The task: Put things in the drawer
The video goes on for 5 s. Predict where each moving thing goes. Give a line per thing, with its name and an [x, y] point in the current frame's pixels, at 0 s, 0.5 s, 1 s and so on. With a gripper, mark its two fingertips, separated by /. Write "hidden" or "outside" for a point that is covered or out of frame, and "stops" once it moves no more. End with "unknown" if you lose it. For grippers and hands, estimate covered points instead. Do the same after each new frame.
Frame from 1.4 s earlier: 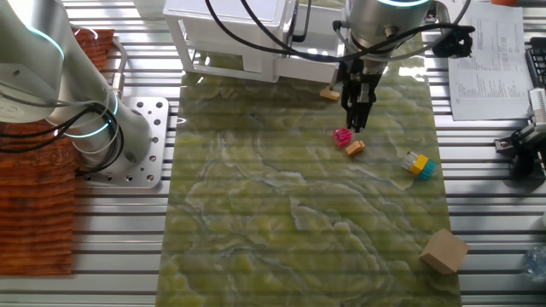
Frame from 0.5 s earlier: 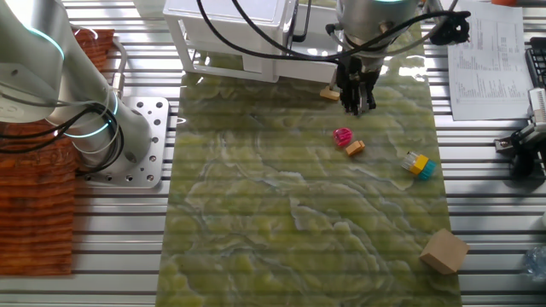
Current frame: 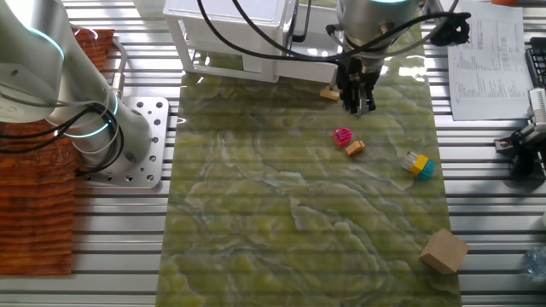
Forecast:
gripper: [348, 107]/[348, 107] [356, 113]/[356, 113] [371, 120]/[371, 120] [377, 133]/[378, 135] [371, 137]/[374, 145] [359, 134]/[365, 149] [358, 137]/[363, 149] [358, 141]/[361, 148] stops

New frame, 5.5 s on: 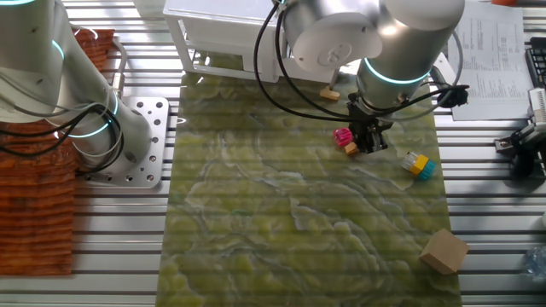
small orange block: [353, 148] [353, 148] [359, 132] [365, 117] [361, 94] [352, 75] [346, 69] [344, 68] [344, 69] [343, 67] [333, 54]
gripper: [356, 142]/[359, 148] [356, 142]/[359, 148] [362, 129]/[364, 134] [371, 110]/[373, 115] [366, 90]/[368, 95] [355, 67]/[356, 72] [349, 63]/[350, 68] [348, 63]/[349, 68] [347, 64]/[349, 69] [348, 64]/[349, 69] [340, 53]/[342, 59]

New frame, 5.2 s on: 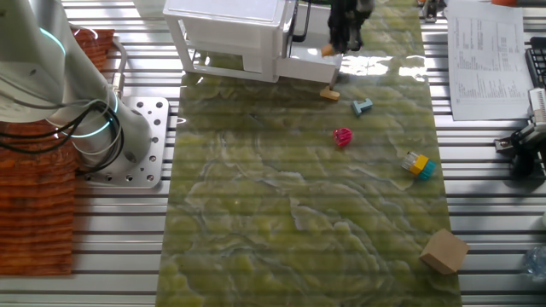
small orange block: [329, 49] [326, 44] [326, 45] [318, 32] [315, 30] [310, 38] [294, 58] stops
gripper: [332, 46]/[334, 51] [329, 42]/[330, 47] [329, 42]/[330, 47] [319, 29]/[321, 33] [317, 27]/[318, 32] [318, 28]/[319, 33] [323, 28]/[327, 42] [341, 29]/[342, 37] [340, 32]/[340, 36] [341, 34]/[341, 34] [358, 35]/[359, 36]

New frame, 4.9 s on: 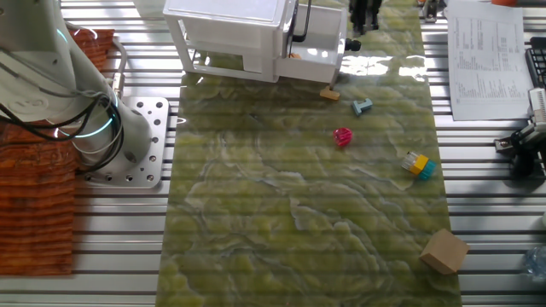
gripper: [356, 35]/[356, 35] [364, 34]/[365, 39] [364, 34]/[364, 39] [364, 33]/[365, 38] [364, 33]/[365, 38] [362, 35]/[363, 41] [363, 35]/[364, 49] [363, 38]/[363, 51] [360, 40]/[360, 53] [356, 41]/[356, 49] [356, 41]/[356, 48]

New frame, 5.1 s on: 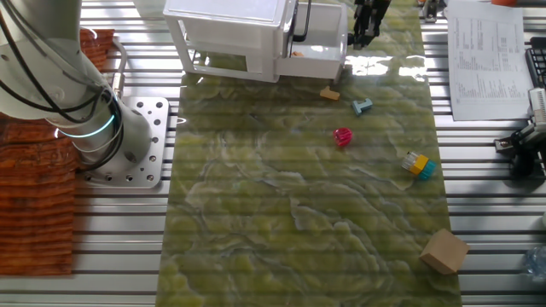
small orange block: [297, 56] [297, 57] [297, 58] [294, 59] [294, 60] [291, 61] [290, 61] [289, 61] stops
white drawer with black knob: [304, 43] [304, 44] [304, 45] [301, 46] [301, 47] [299, 48] [297, 48] [295, 48] stops
gripper: [357, 40]/[357, 47] [359, 43]/[359, 50] [358, 43]/[358, 50] [355, 44]/[355, 51] [353, 47]/[353, 54] [352, 48]/[352, 55] [350, 48]/[350, 55] [348, 47]/[348, 55] [347, 48]/[346, 55] [346, 47]/[345, 54] [342, 47]/[342, 54]

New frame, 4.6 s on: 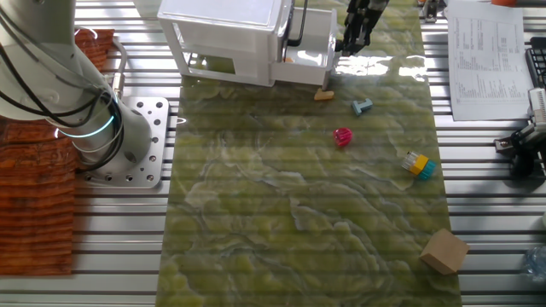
small orange block: [287, 61] [285, 61] [283, 61] [280, 61] [277, 62] [274, 62] hidden hidden hidden hidden hidden
white drawer with black knob: [293, 48] [290, 47] [288, 47] [285, 47] [282, 47] [278, 48] [275, 48] [273, 48] [269, 48] [264, 49] [259, 50]
white plastic cabinet: [224, 36] [222, 36] [220, 36] [219, 36] [217, 36] [214, 37] [214, 37] [214, 37] [213, 37] stops
gripper: [345, 47]/[345, 54] [342, 46]/[342, 54] [341, 46]/[341, 53] [337, 48]/[336, 55] [335, 45]/[334, 53] [331, 48]/[330, 55] [329, 49]/[327, 57] [326, 50]/[325, 57] [322, 49]/[320, 57] [315, 52]/[314, 60] [313, 54]/[311, 61]

